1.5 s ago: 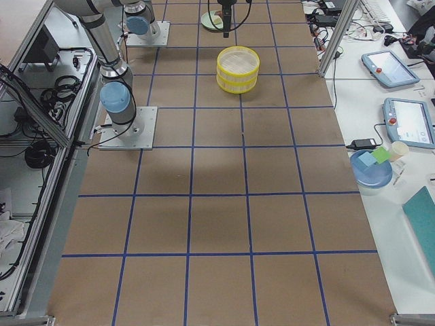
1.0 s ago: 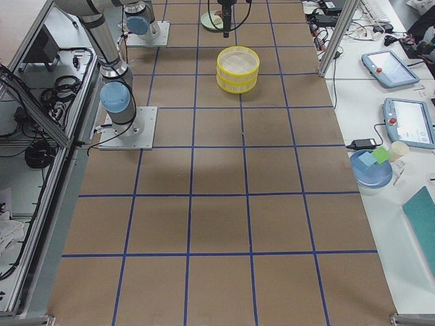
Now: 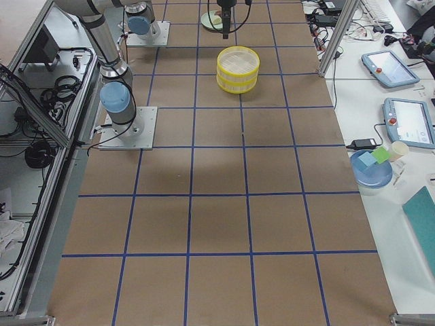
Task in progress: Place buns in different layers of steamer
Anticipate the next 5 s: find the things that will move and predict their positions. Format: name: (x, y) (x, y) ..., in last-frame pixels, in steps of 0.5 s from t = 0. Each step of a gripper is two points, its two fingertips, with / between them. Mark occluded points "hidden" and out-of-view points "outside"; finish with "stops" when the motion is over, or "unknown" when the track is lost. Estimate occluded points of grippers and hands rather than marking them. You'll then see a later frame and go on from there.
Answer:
yellow upper steamer layer: (238, 65) (238, 65) (238, 65) (238, 65) (239, 64) (240, 62) (241, 64) (237, 77) (233, 79) stops
robot's left gripper: outside outside outside outside/(226, 3) (222, 4)/(226, 13) (218, 7)/(222, 17) (218, 13)/(222, 22) (218, 15)/(221, 23) (217, 16)/(220, 24) (216, 19)/(217, 23) (217, 21)/(217, 21)
robot's right gripper: (225, 27)/(226, 39) (229, 46)/(230, 58) (236, 65)/(236, 77) (238, 72)/(238, 81) (239, 76)/(239, 78) (242, 70)/(242, 72) (240, 77)/(240, 78) (237, 93)/(237, 94) (233, 94)/(233, 95) stops

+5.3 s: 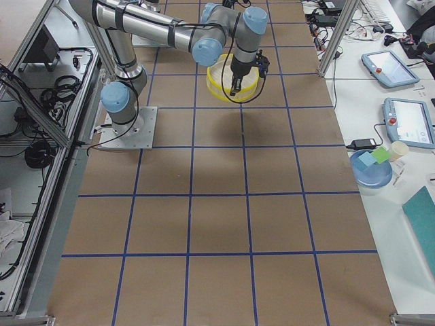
yellow upper steamer layer: (232, 78) (232, 78) (232, 78) (232, 78) (233, 78) (233, 78) (234, 77) (239, 69) (244, 60) stops
robot's left gripper: (220, 19)/(221, 20) (230, 21)/(231, 22) (236, 34)/(236, 34) (236, 46)/(236, 47) (239, 54)/(240, 54) (239, 55)/(242, 56) (238, 44)/(246, 48) (241, 24)/(247, 30) (234, 5)/(238, 14) (224, 3)/(227, 11) (218, 7)/(221, 15)
robot's right gripper: (233, 94)/(232, 95) (232, 94)/(232, 95) (232, 94)/(232, 95) (232, 94)/(232, 95) (232, 94)/(232, 95) (233, 93)/(232, 95) (233, 93)/(233, 94) (240, 81)/(240, 82) (245, 70)/(244, 71) (242, 71)/(242, 72) (241, 73)/(240, 74)

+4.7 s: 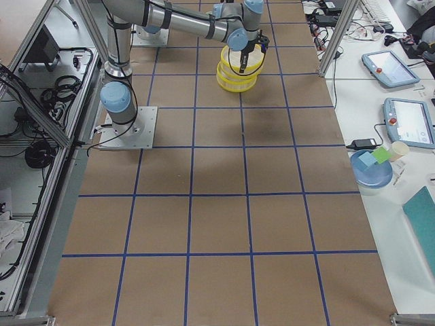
robot's left gripper: (221, 4)/(224, 13) (217, 9)/(219, 17) (216, 12)/(219, 20) (216, 12)/(218, 20) (218, 15)/(219, 20) (221, 16)/(222, 18) (229, 14)/(230, 15) (233, 11)/(233, 11) (240, 12)/(241, 13) (242, 22)/(242, 23) (239, 38)/(239, 39)
robot's right gripper: (241, 72)/(241, 73) (240, 73)/(240, 74) (240, 73)/(240, 74) (239, 74)/(239, 75) (239, 74)/(239, 76) (239, 75)/(239, 76) (236, 76)/(236, 77) (237, 73)/(237, 77) (241, 47)/(240, 59) (232, 32)/(231, 44) (221, 35)/(221, 47)

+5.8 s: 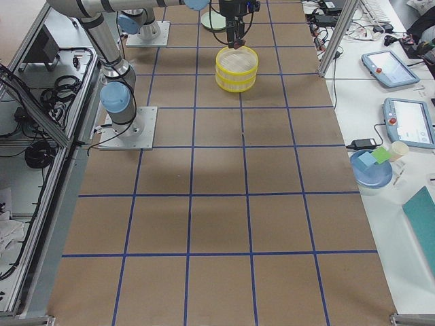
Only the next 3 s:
brown bun: (239, 43) (237, 51) (236, 59) (235, 66) stops
robot's left gripper: (238, 43)/(240, 45) (239, 35)/(243, 39) (244, 15)/(246, 21) outside outside outside outside

